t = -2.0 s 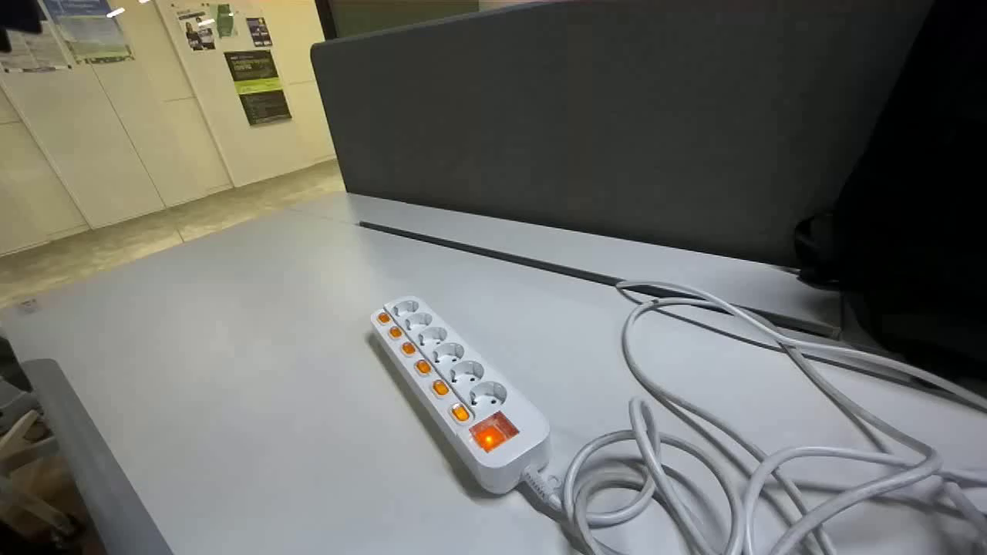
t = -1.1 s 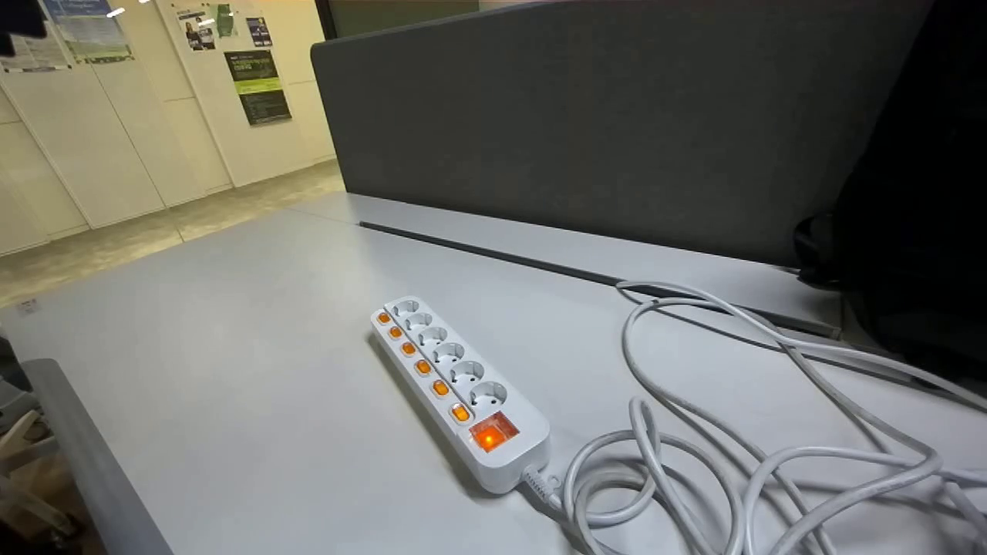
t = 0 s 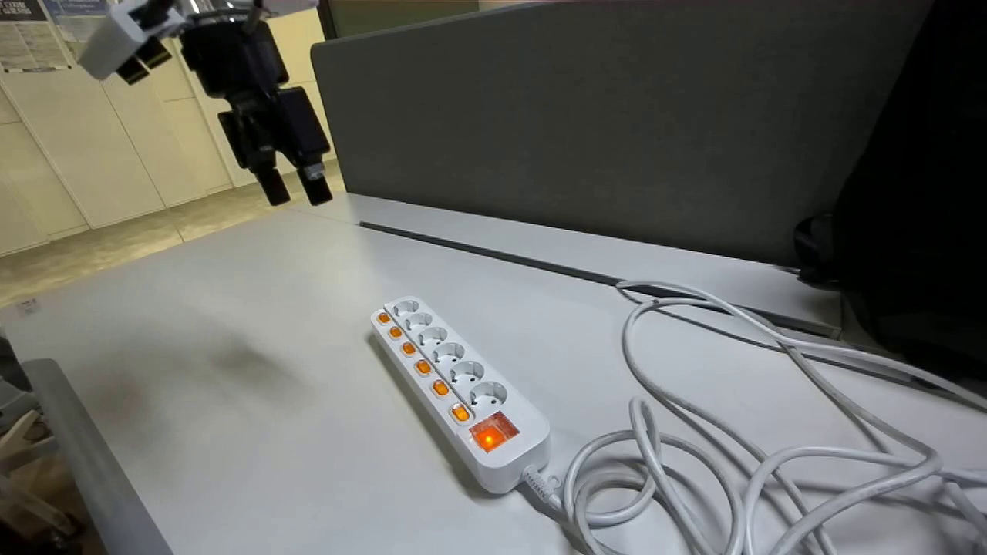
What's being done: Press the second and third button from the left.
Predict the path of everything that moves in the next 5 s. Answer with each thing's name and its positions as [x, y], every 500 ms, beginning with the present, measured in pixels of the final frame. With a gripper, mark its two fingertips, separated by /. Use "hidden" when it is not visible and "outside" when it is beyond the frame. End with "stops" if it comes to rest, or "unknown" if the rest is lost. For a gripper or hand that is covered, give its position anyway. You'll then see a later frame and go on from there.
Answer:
gripper: [322, 200]/[283, 202] [346, 215]/[310, 209] [365, 246]/[333, 236] [386, 295]/[373, 286] [379, 311]/[379, 311] [390, 323]/[390, 323] [391, 332]/[390, 332] [391, 333]/[391, 333] [383, 336]/[383, 336] [358, 336]/[358, 336] [370, 269]/[370, 269]

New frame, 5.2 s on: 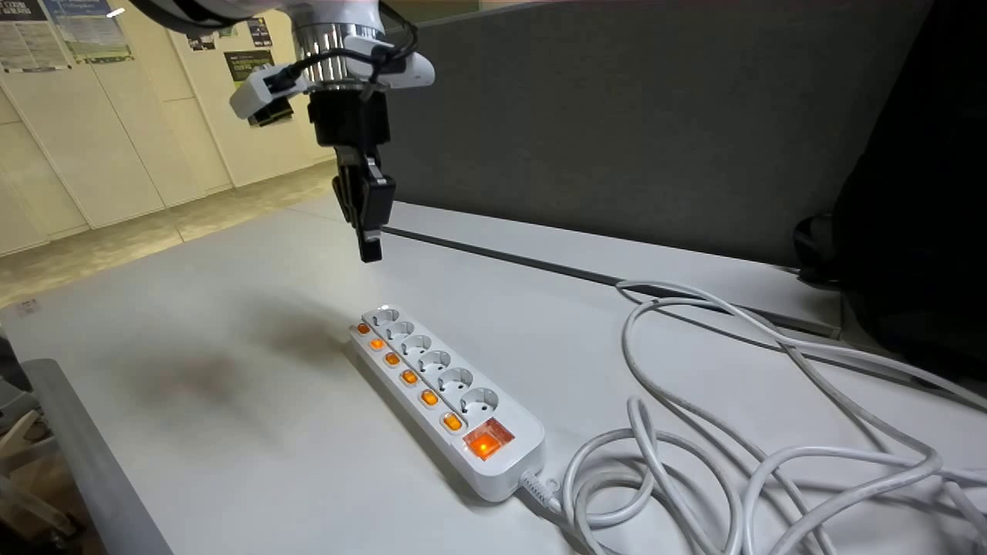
gripper: [373, 261]/[373, 261] [373, 279]/[373, 279] [373, 293]/[372, 293] [371, 316]/[371, 316] [391, 335]/[390, 335] [393, 343]/[393, 343] [382, 361]/[382, 361] [379, 361]/[379, 361] [379, 352]/[379, 352] [385, 353]/[385, 353] [390, 355]/[389, 355]

